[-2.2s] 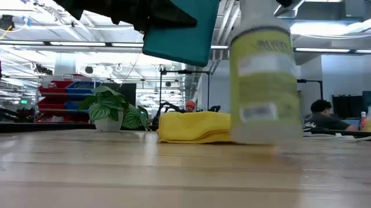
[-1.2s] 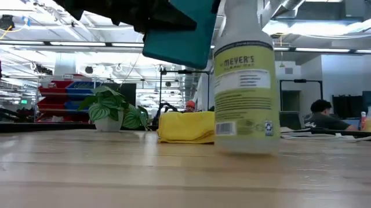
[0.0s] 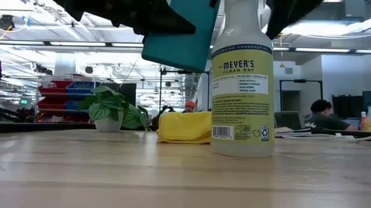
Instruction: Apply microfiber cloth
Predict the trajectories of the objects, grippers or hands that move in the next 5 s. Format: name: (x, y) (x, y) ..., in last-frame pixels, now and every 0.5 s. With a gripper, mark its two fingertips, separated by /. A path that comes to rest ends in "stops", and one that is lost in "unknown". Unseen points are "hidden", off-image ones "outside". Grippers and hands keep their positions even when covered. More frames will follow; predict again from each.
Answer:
teal tablet: (186, 17) (187, 20) (187, 20) (185, 21) (182, 19) (178, 17) stops
spray bottle with yellow-green label: (242, 66) (242, 66) (241, 66) (241, 66) (239, 66) (237, 66) (236, 66) (236, 66) (256, 65) (280, 64) (305, 69)
left gripper: (196, 29)/(192, 32) (196, 35)/(192, 36) (196, 36)/(192, 37) (195, 37)/(191, 39) (191, 34)/(188, 36) (188, 31)/(185, 33) (186, 29)/(183, 32) stops
right gripper: (268, 36)/(270, 39) (259, 24)/(264, 38) (239, 6)/(241, 18) (207, 1)/(204, 7) (200, 2)/(196, 7) (193, 2)/(188, 7) (190, 2)/(184, 7) (192, 2)/(187, 7) (208, 1)/(203, 7) (227, 0)/(222, 6) (247, 3)/(242, 10)

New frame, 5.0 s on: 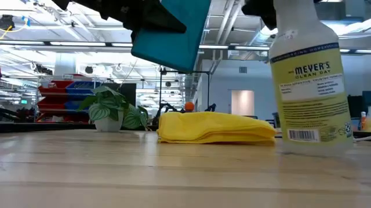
teal tablet: (176, 16) (176, 16) (176, 16) (176, 16) (179, 21) (182, 28) (186, 35) (198, 67) (198, 74) (197, 79) (179, 82)
spray bottle with yellow-green label: (305, 69) (310, 70) (329, 73) (348, 76) (350, 78) (349, 79) stops
left gripper: (186, 29)/(183, 31) (186, 29)/(183, 31) (186, 29)/(183, 31) (186, 29)/(183, 31) (189, 34)/(185, 36) (192, 41)/(189, 43) (196, 48)/(192, 50) (208, 77)/(205, 79) (208, 86)/(205, 87) (207, 90)/(203, 91) (190, 90)/(187, 91)
right gripper: (247, 3)/(242, 10) (247, 9)/(241, 18) (278, 13)/(270, 26) (309, 18)/(300, 35) (319, 19)/(311, 34) (324, 20)/(318, 31) (329, 20)/(325, 27) (347, 32)/(339, 28) (370, 44)/(366, 32) outside outside

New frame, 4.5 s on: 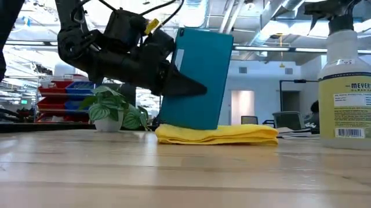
teal tablet: (197, 79) (179, 82) (162, 85) (145, 86) (132, 86) (136, 79) (142, 71) (141, 77) (142, 76) (142, 76) (142, 73)
yellow microfiber cloth: (217, 135) (214, 134) (211, 134) (210, 133) (202, 123) (170, 71) (157, 54) (168, 66) (187, 58) (172, 60) (165, 56)
left gripper: (207, 90)/(203, 91) (190, 90)/(187, 91) (173, 91)/(170, 91) (156, 91)/(154, 91) (144, 90)/(142, 89) (150, 81)/(148, 81) (156, 73)/(154, 74) (154, 79)/(152, 79) (155, 79)/(152, 79) (154, 79)/(152, 79) (155, 75)/(153, 76)
right gripper: outside outside (196, 45)/(203, 41) (190, 96)/(197, 91) (181, 124)/(188, 120) (160, 64)/(166, 66) (144, 45)/(149, 51) (160, 56)/(163, 61) (172, 40)/(177, 49) (155, 48)/(159, 51) (148, 47)/(152, 48)

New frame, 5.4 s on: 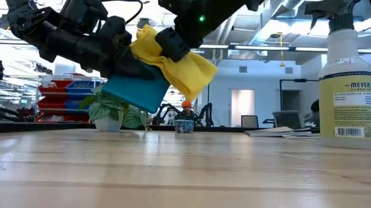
teal tablet: (141, 76) (144, 71) (146, 66) (148, 60) (148, 61) (147, 64) (146, 62) (145, 59) (144, 54) (143, 40) (143, 36)
yellow microfiber cloth: (173, 62) (205, 65) (202, 70) (200, 76) (197, 57) (185, 45) (175, 70) (181, 102) (185, 127) stops
left gripper: (155, 77)/(152, 77) (158, 73)/(155, 74) (160, 67)/(158, 68) (162, 61)/(160, 63) (162, 63)/(159, 64) (160, 66)/(158, 67) (159, 64)/(157, 65) (157, 61)/(155, 62) (156, 57)/(153, 59) (154, 43)/(152, 44) (155, 39)/(153, 41)
right gripper: (159, 51)/(162, 51) (191, 56)/(192, 52) (183, 58)/(187, 58) (176, 60)/(181, 64) (176, 41)/(182, 46) (174, 30)/(179, 35) (166, 50)/(171, 54) (168, 68)/(174, 68) (173, 74)/(175, 70) (173, 50)/(169, 39) (172, 39)/(172, 24)

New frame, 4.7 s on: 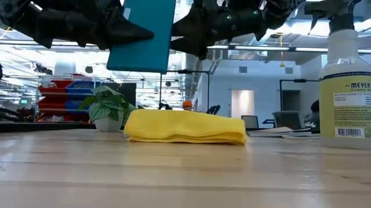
teal tablet: (143, 32) (143, 38) (143, 37) (148, 51) (149, 54) (148, 58) (143, 64) (139, 69) (139, 69) (141, 60) (143, 61)
yellow microfiber cloth: (185, 127) (185, 127) (185, 127) (185, 127) (185, 127) (186, 127) (186, 128) (186, 112) (177, 51) (156, 67) (176, 65)
left gripper: (154, 35)/(152, 37) (156, 42)/(154, 43) (155, 40)/(153, 42) (152, 36)/(146, 42) (151, 37)/(148, 41) (149, 41)/(147, 43) (146, 48)/(144, 50) (143, 55)/(141, 57) (140, 57)/(138, 60) (140, 47)/(138, 50) (142, 48)/(140, 51)
right gripper: (168, 46)/(168, 32) (174, 34)/(175, 20) (155, 20)/(161, 25) (157, 36)/(160, 38) (158, 39)/(161, 41) (159, 57)/(163, 58) (161, 98)/(167, 97) (163, 110)/(170, 110) (160, 37)/(166, 42) (140, 60)/(146, 64) (160, 59)/(165, 60)

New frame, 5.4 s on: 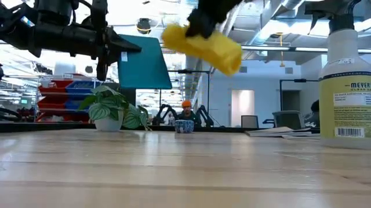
teal tablet: (142, 62) (142, 63) (141, 64) (140, 65) (138, 67) (137, 69) (136, 69) (137, 65) (134, 65) stops
yellow microfiber cloth: (203, 48) (167, 68) (146, 71) (146, 48) (144, 40) (140, 41) (161, 42) (160, 45) (163, 87) (196, 105) (198, 116)
right gripper: (185, 35)/(191, 39) (149, 61)/(156, 63) (129, 64)/(136, 67) (131, 36)/(137, 40) (129, 26)/(135, 32) (125, 30)/(130, 36) (142, 23)/(149, 31) (149, 28)/(154, 32) (152, 74)/(157, 76) (177, 96)/(184, 97) (173, 113)/(181, 111)

